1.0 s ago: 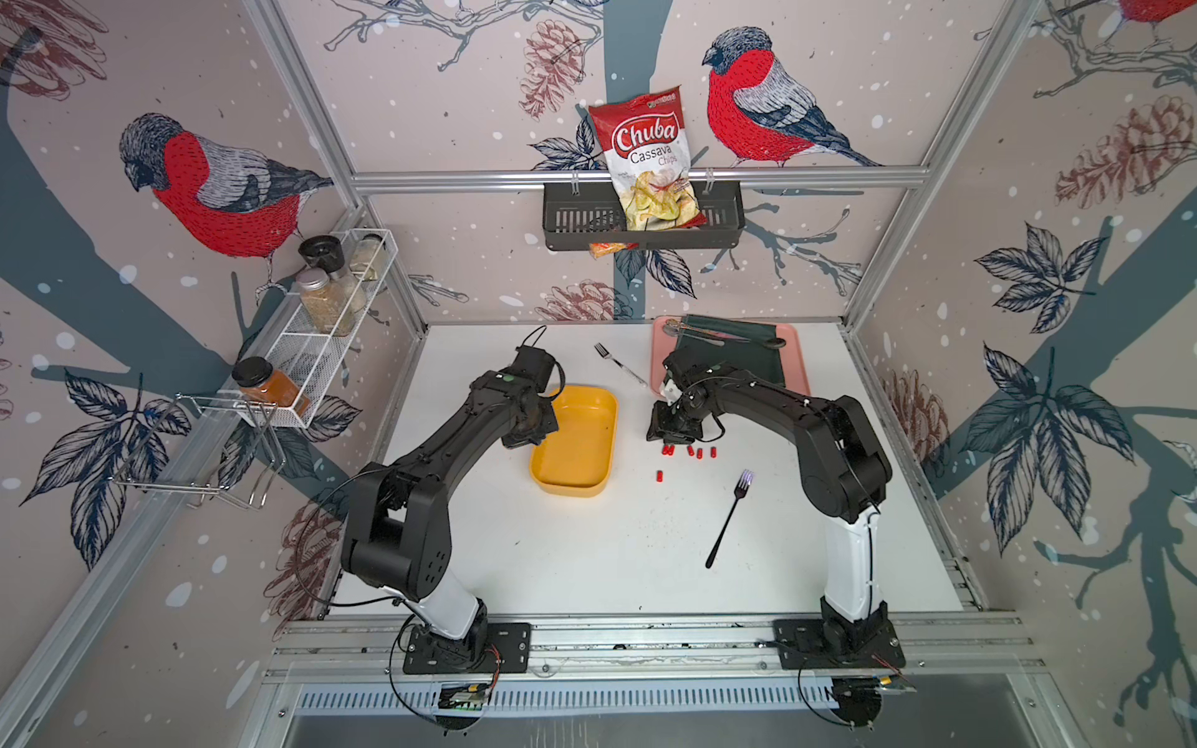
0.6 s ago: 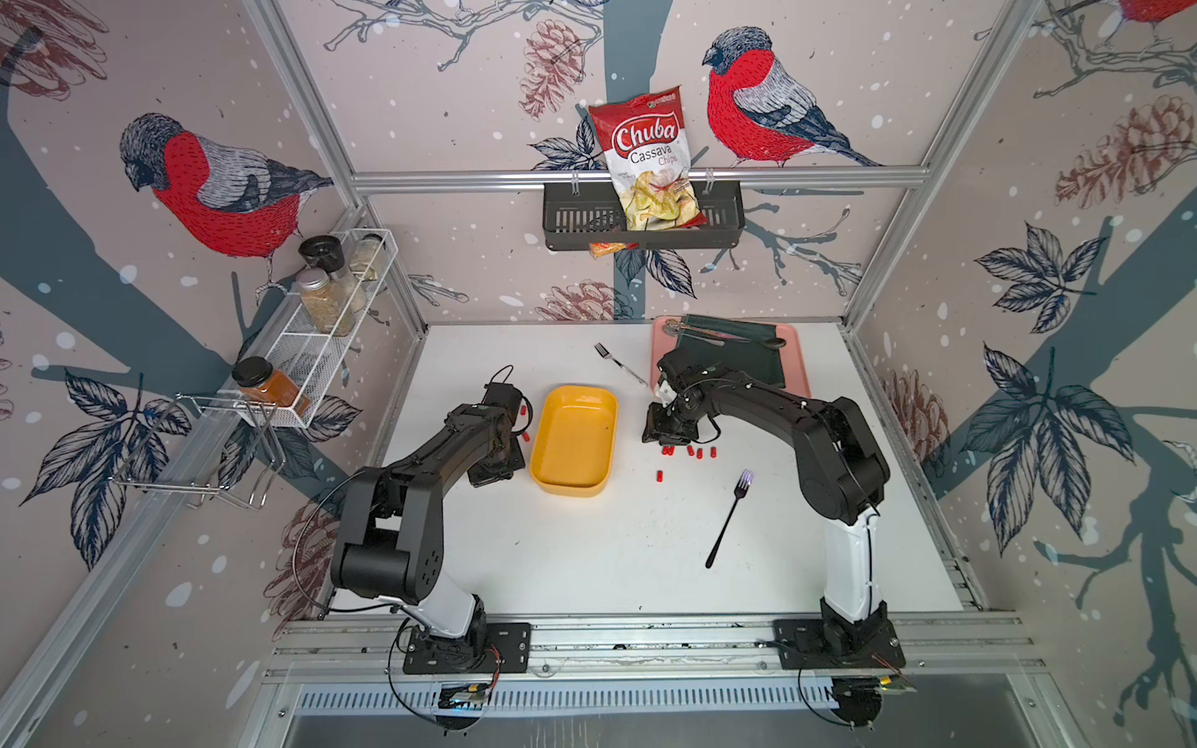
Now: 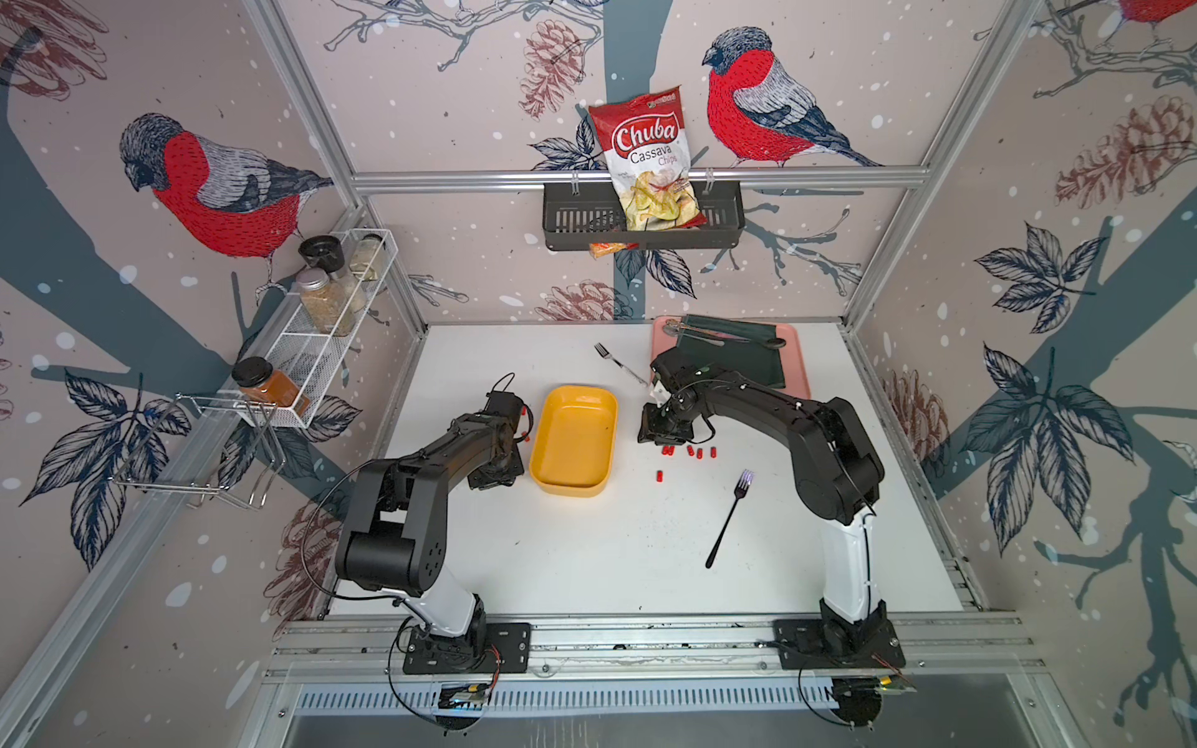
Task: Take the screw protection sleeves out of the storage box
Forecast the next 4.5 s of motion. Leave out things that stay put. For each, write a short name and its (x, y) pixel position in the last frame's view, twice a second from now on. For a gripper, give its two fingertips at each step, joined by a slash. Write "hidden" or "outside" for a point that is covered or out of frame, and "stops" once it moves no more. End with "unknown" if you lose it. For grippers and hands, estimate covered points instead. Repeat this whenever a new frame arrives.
robot's left gripper: (488, 481)/(499, 478) (489, 482)/(494, 480) (475, 442)/(476, 442) (472, 407)/(473, 407) (471, 419)/(480, 418) (463, 386)/(477, 382) (428, 453)/(468, 426) (424, 470)/(468, 449) (447, 432)/(490, 420) (448, 430)/(491, 419)
robot's right gripper: (638, 440)/(654, 443) (635, 441)/(651, 443) (634, 440)/(650, 443) (639, 448)/(656, 450) (638, 449)/(654, 451) (648, 431)/(665, 434) (771, 389)/(810, 400) (810, 442)/(858, 460) (808, 416)/(855, 431) (808, 412)/(854, 428)

